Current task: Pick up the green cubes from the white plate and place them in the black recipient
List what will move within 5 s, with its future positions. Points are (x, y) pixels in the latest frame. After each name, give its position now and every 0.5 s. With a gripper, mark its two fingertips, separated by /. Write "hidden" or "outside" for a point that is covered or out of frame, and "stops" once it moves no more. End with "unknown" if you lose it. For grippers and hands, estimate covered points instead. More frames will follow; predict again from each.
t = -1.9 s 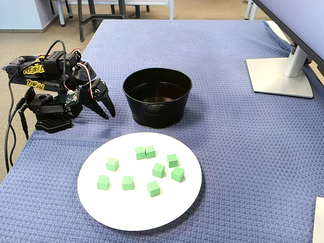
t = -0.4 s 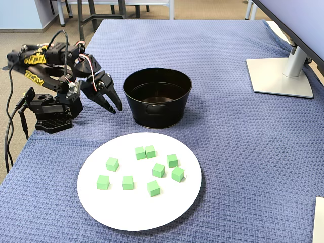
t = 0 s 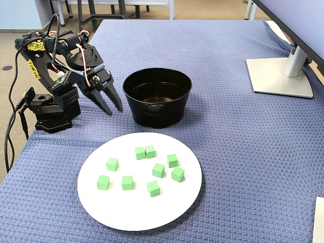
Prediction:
green cube: (112, 164) (112, 164) (112, 164) (112, 164) (112, 164) (110, 164) (107, 149) (128, 112) (152, 79) (160, 98) (161, 102)
gripper: (114, 119)/(117, 117) (110, 149)/(121, 148) (104, 165)/(116, 164) (106, 171)/(114, 170) (107, 170)/(114, 170) (110, 166)/(112, 166) (108, 156)/(110, 156) (120, 91)/(122, 90) (153, 78)/(158, 75) (145, 97)/(156, 91) (120, 146)/(132, 141)

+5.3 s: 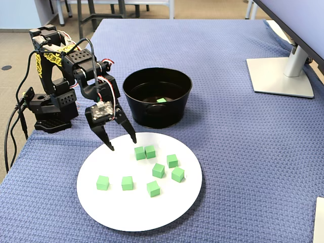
green cube: (140, 153) (140, 153) (140, 153) (140, 153) (140, 153) (140, 153) (137, 153) (135, 154) (132, 148) (120, 101) (147, 76)
gripper: (117, 152)/(130, 147) (118, 157)/(130, 152) (128, 155)/(140, 149) (130, 156)/(142, 151) (132, 159)/(143, 154) (134, 161)/(143, 157) (134, 161)/(139, 159) (136, 161)/(137, 160) (132, 154)/(134, 154) (120, 107)/(121, 106) (149, 80)/(151, 79)

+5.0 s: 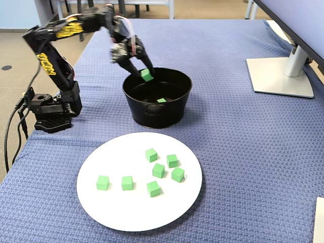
green cube: (147, 75) (150, 88) (153, 102) stops
green cube: (151, 155) (151, 155) (151, 155) (151, 155) (151, 155) (151, 155) (151, 155) (148, 151) (136, 97) (147, 80) (165, 94)
gripper: (147, 80)/(149, 79) (145, 83)/(158, 75) (132, 140)/(144, 135) (140, 152)/(151, 145) (140, 153)/(151, 148) (143, 158)/(155, 153) (146, 160)/(153, 157) (146, 157)/(148, 156) (128, 95)/(129, 94) (152, 75)/(154, 74) (139, 90)/(149, 83)

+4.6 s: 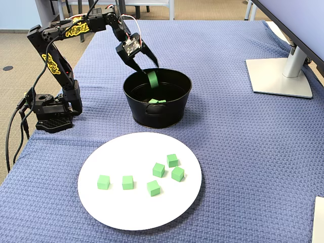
green cube: (153, 79) (170, 100) stops
green cube: (128, 183) (128, 183) (128, 183) (128, 183) (128, 183) (128, 183) (128, 183) (126, 178) (128, 134) (137, 86) (146, 91)
gripper: (149, 75)/(156, 70) (129, 110)/(134, 107) (118, 153)/(127, 152) (122, 168)/(134, 168) (123, 173)/(136, 172) (123, 181)/(136, 178) (122, 185)/(135, 183) (123, 187)/(125, 186) (117, 138)/(120, 138) (146, 76)/(147, 75) (144, 77)/(162, 64)

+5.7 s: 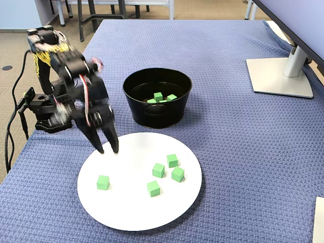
green cube: (103, 183) (103, 183) (103, 183) (103, 183) (103, 183) (103, 183) (104, 183) (101, 182) (103, 147) (142, 84) (157, 98)
gripper: (106, 154)/(111, 153) (105, 167)/(115, 170) (101, 164)/(113, 169) (99, 171)/(111, 174) (98, 176)/(110, 180) (97, 183)/(109, 185) (100, 187)/(112, 187) (100, 187)/(103, 187) (102, 151)/(104, 150) (142, 88)/(144, 88) (151, 83)/(166, 74)

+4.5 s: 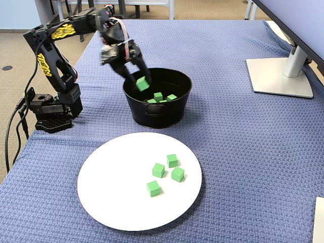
green cube: (142, 84) (157, 98) (163, 100) stops
gripper: (142, 88)/(144, 88) (151, 83)/(166, 74) (127, 146)/(145, 143) (139, 158)/(158, 150) (146, 164)/(163, 154) (153, 161)/(169, 151) (162, 155)/(176, 145) (168, 159)/(181, 150) (164, 163)/(177, 157) (165, 165)/(177, 160) (166, 166)/(175, 162)

